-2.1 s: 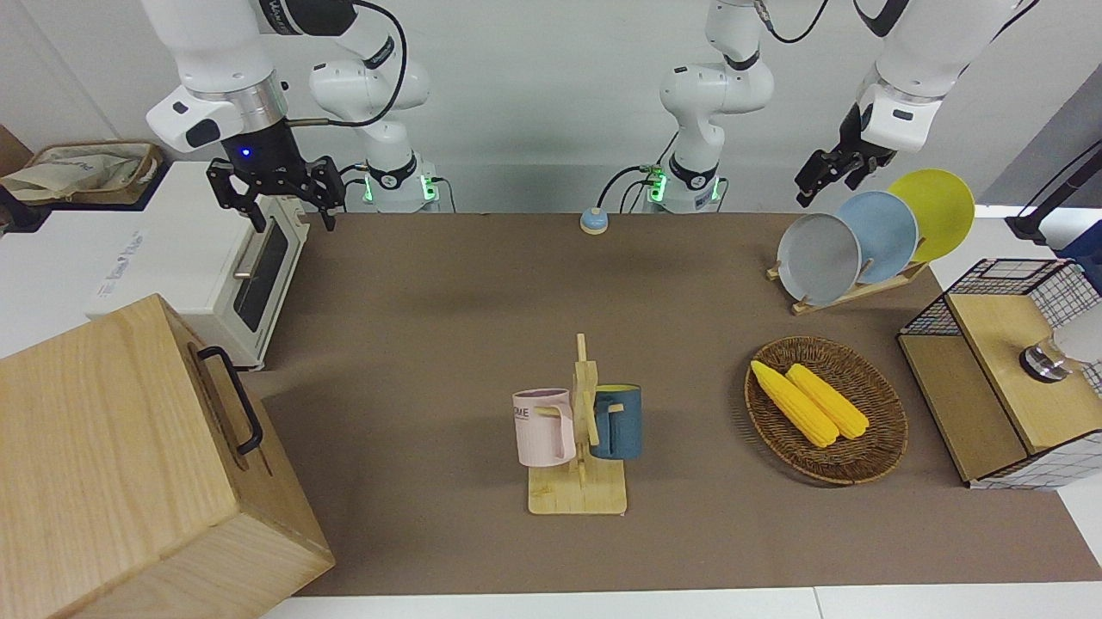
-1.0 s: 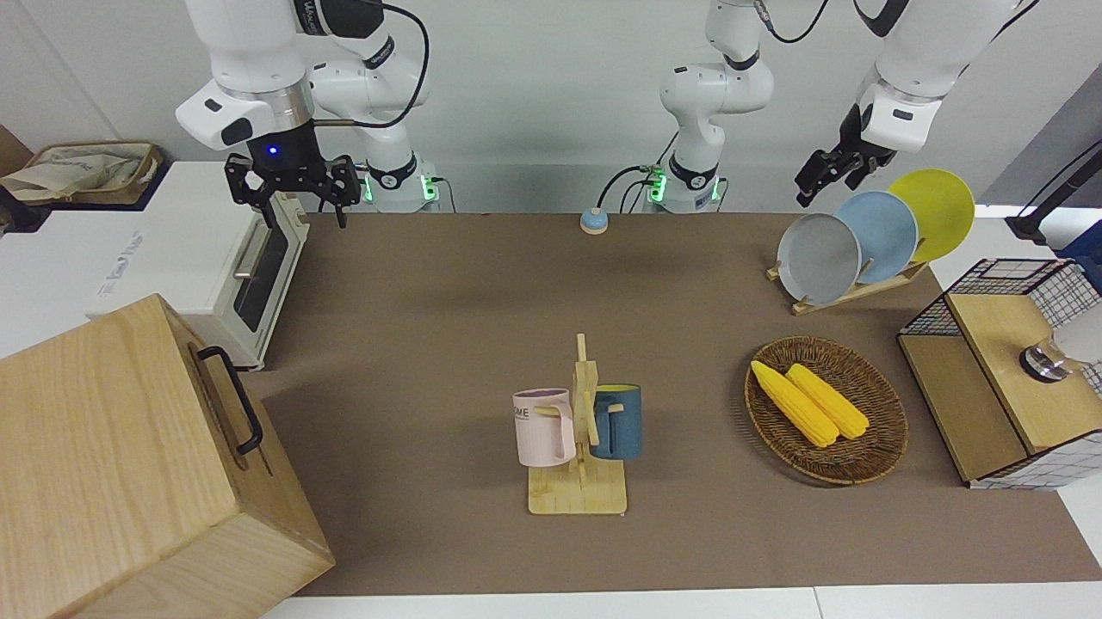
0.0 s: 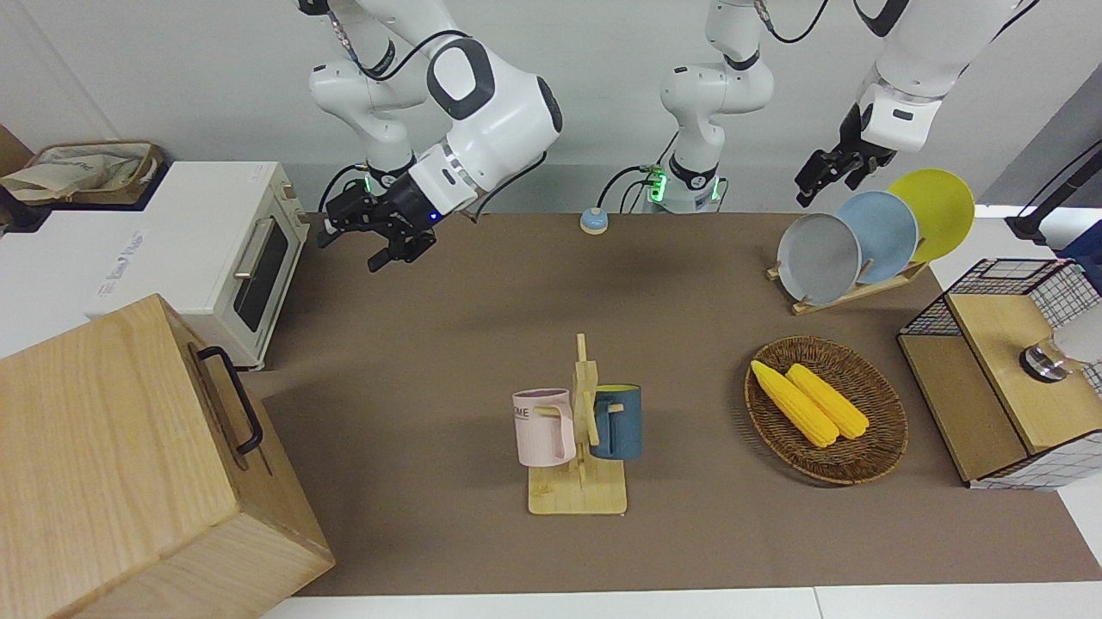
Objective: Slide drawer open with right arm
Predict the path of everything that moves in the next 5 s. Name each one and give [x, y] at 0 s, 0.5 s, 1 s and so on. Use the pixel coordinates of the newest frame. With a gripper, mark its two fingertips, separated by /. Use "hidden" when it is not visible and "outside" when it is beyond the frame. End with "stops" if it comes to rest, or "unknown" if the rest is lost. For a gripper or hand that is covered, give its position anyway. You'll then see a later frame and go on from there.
wooden drawer with black handle: [141, 468] [141, 468] [141, 468] [141, 468] [141, 468] [141, 468] [141, 468] [141, 468] [184, 445] [226, 422] [264, 401]
small green packet: hidden hidden hidden hidden hidden hidden hidden hidden [217, 402] [247, 385] [289, 362]
robot's right gripper: [317, 238]/[367, 261] [336, 264]/[371, 291] [321, 289]/[349, 318] [281, 321]/[313, 348] [231, 352]/[268, 378] [209, 374]/[247, 397] [211, 392]/[225, 401] [240, 385]/[248, 390] [290, 358]/[297, 364] [335, 334]/[341, 339] [366, 316]/[371, 322]

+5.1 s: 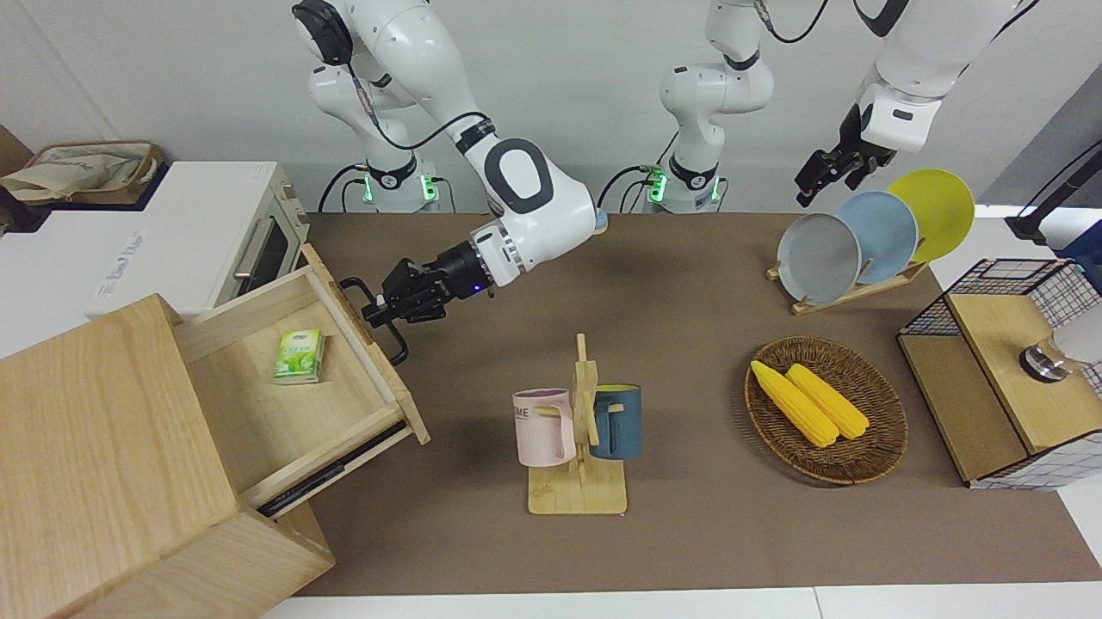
wooden drawer with black handle: [274, 395] [302, 380] [313, 373] stops
small green packet: [300, 356] [330, 338] [343, 330] stops
robot's right gripper: [374, 312]/[379, 317] [400, 295]/[405, 300] [410, 290]/[414, 295] [410, 284]/[417, 293] [409, 250]/[433, 283] [430, 240]/[453, 274] [454, 228]/[477, 260] [446, 218]/[490, 244] [405, 194]/[463, 211] [323, 186]/[386, 192] [279, 198]/[339, 202]

